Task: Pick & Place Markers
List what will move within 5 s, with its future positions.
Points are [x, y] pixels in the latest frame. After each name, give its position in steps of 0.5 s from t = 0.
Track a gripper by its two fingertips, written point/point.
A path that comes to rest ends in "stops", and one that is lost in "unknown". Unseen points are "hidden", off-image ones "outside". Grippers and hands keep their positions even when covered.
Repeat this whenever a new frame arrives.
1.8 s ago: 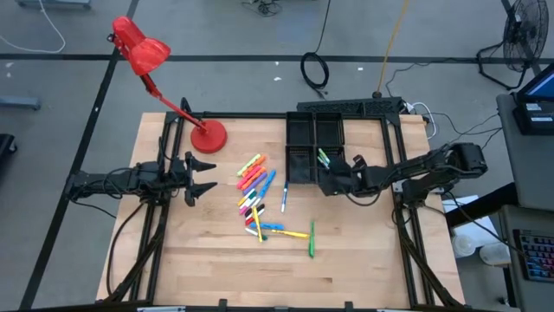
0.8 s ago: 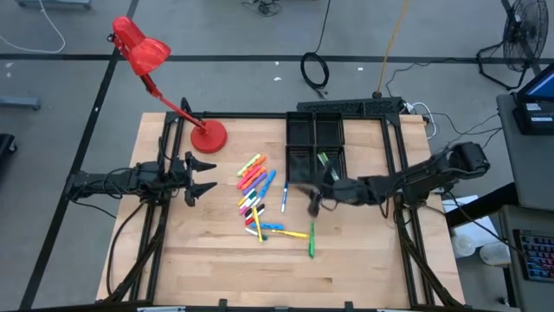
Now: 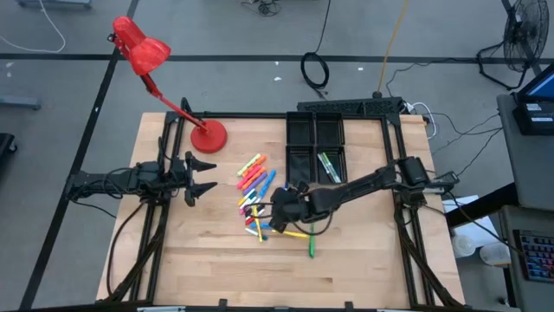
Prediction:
white marker with blue cap: [284, 197] hidden hidden hidden [277, 196] [284, 196] [315, 174] [328, 167] stops
robot's right gripper: [275, 203]/[280, 195] [280, 196]/[286, 190] [281, 203]/[288, 198] [286, 206]/[292, 202] [289, 204]/[289, 204] [289, 207]/[290, 206] [334, 172]/[335, 172] [332, 167]/[334, 165] [326, 166]/[332, 162] [325, 174]/[327, 168] [337, 191]/[334, 181]

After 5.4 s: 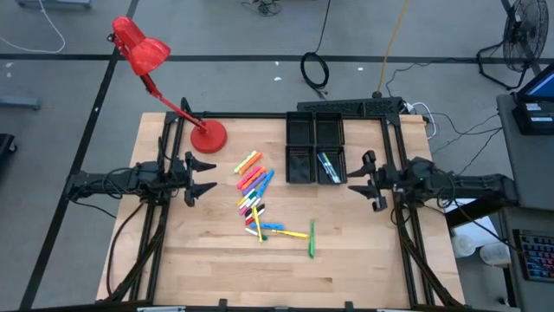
robot's left gripper: [217, 167]/[217, 183] [217, 167]/[217, 183] [217, 167]/[217, 183] [215, 164]/[216, 181] [207, 151]/[210, 168] [208, 147]/[213, 162] [219, 153]/[231, 164] [234, 149]/[247, 159] [238, 151]/[250, 161] [239, 160]/[245, 165] [243, 158]/[245, 161]
robot's right gripper: [350, 184]/[349, 174] [349, 171]/[349, 162] [346, 175]/[346, 167] stops

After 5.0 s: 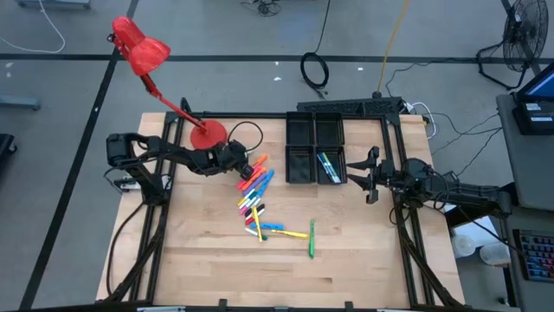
pale green highlighter: hidden [255, 153] [275, 129] [298, 118] [303, 120] hidden [300, 131] stops
robot's left gripper: [243, 158]/[245, 161] [258, 152]/[261, 154] [276, 121]/[278, 123] [305, 118]/[307, 118] [304, 118]/[309, 120] [313, 119]/[317, 125] [296, 150]/[293, 160] [247, 148]/[253, 159] [235, 149]/[243, 157] [251, 156]/[256, 166] [251, 159]/[257, 169]

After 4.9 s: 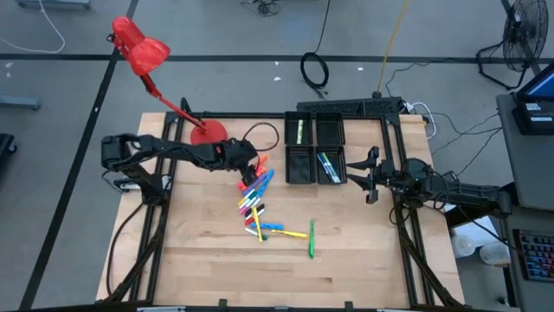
orange highlighter: [255, 165] [254, 164] [255, 164] [261, 148] [291, 123] [300, 124] [294, 131] stops
blue highlighter: [266, 184] [273, 190] [278, 194] stops
robot's left gripper: [250, 157]/[256, 167] [250, 160]/[256, 169] [250, 165]/[252, 167] [257, 148]/[259, 150] [292, 123]/[294, 124] [298, 120]/[304, 124] [301, 123]/[305, 129] [274, 144]/[276, 150] [242, 160]/[247, 171] [246, 165]/[252, 179] [252, 159]/[258, 172]

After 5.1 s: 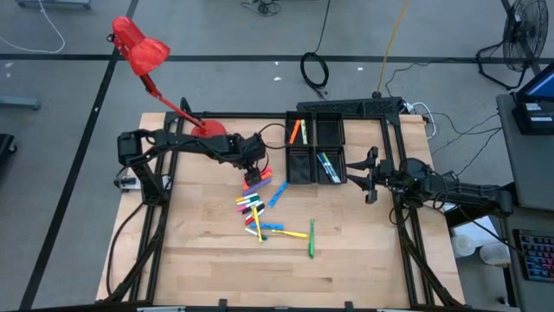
pink highlighter: [256, 176] [256, 176] [256, 176] [256, 176] [255, 175] [255, 174] [255, 174] [257, 167] [271, 149] [282, 135] [296, 120]
robot's left gripper: [253, 159]/[258, 172] [254, 162]/[258, 173] [255, 164]/[258, 176] [256, 164]/[259, 175] [256, 169]/[259, 178] [255, 170]/[258, 178] [257, 174]/[257, 177] [261, 162]/[262, 165] [273, 147]/[275, 150] [289, 130]/[290, 134] [301, 111]/[302, 114]

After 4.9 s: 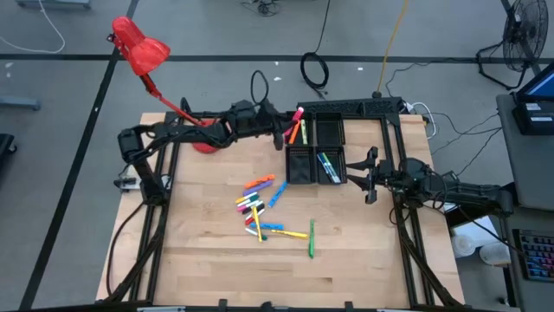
pink highlighter: [293, 121] [306, 115] [300, 114] [295, 126] [294, 131] stops
robot's left gripper: [296, 117]/[298, 120] [307, 113]/[309, 115] [303, 112]/[305, 114] [301, 111]/[307, 115] [302, 117]/[307, 124] [265, 151]/[267, 158] [258, 169]/[261, 177] [259, 174]/[262, 184] stops

